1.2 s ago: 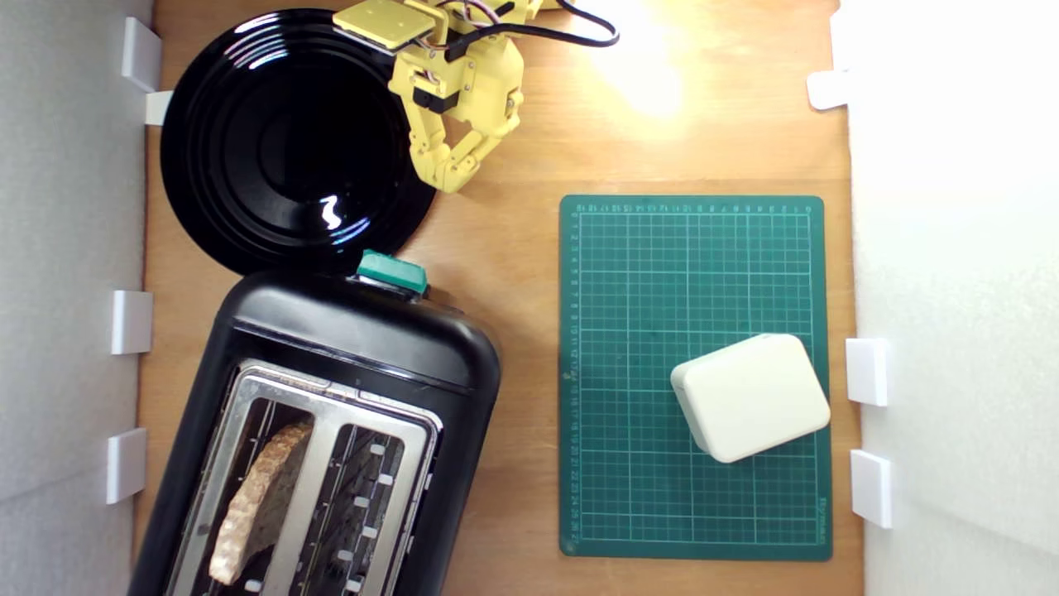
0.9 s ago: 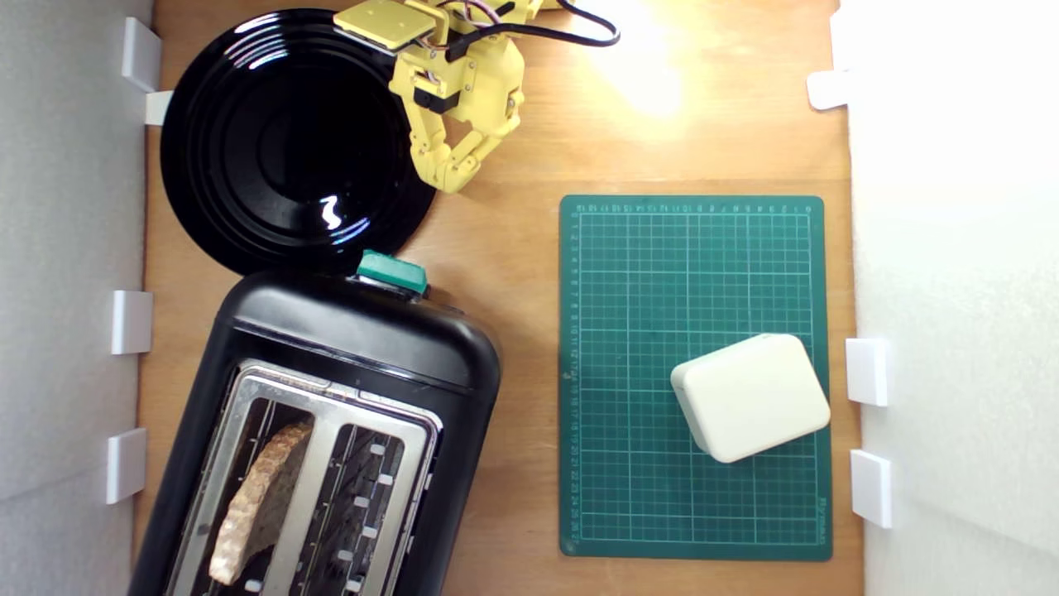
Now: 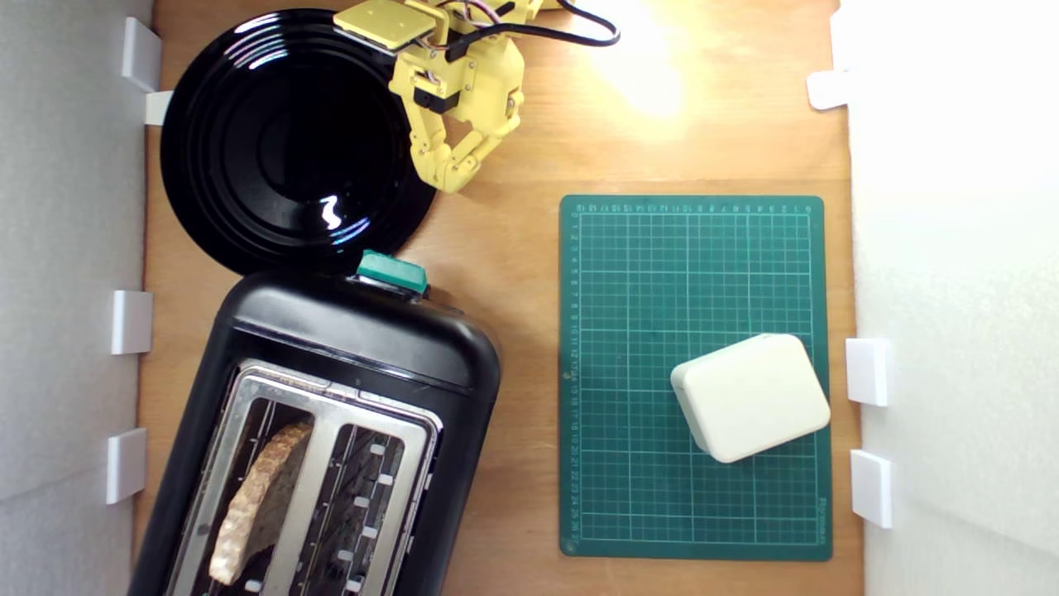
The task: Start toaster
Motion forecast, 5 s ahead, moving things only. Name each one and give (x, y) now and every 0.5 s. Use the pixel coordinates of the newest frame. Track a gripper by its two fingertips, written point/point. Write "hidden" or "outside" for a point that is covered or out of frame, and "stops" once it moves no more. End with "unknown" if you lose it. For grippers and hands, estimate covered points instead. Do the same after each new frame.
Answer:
slice of bread: (261, 500) (261, 500) (261, 500) (261, 500) (261, 500) (261, 500) (261, 500) (266, 496) (275, 490) (284, 485) (292, 480)
yellow gripper: (440, 187)/(450, 190) (440, 187)/(450, 190) (440, 187)/(450, 190) (422, 185)/(433, 190) (395, 207)/(407, 213) (377, 260)/(390, 265) (385, 277)/(398, 282) (389, 282)/(402, 287) (393, 284)/(406, 289) stops

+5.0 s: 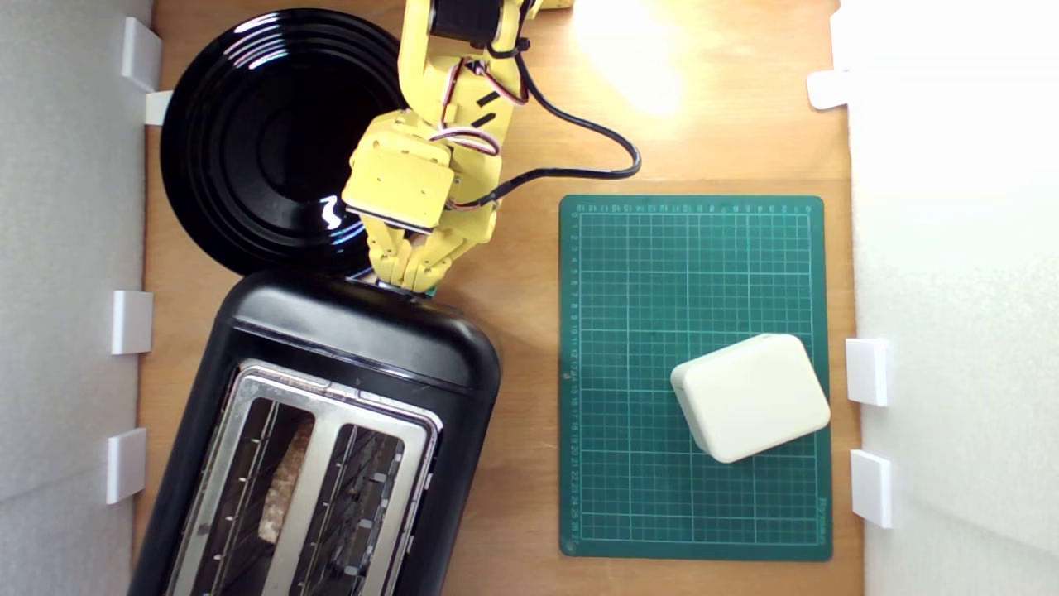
yellow gripper: (400, 286)/(412, 290) (400, 285)/(412, 288) (400, 286)/(412, 289) (400, 286)/(412, 291) (398, 281)/(410, 286) (396, 275)/(407, 280) (393, 259)/(405, 264) (387, 205)/(402, 210) (412, 200)/(424, 205) (423, 195)/(434, 198) (434, 187)/(444, 190)

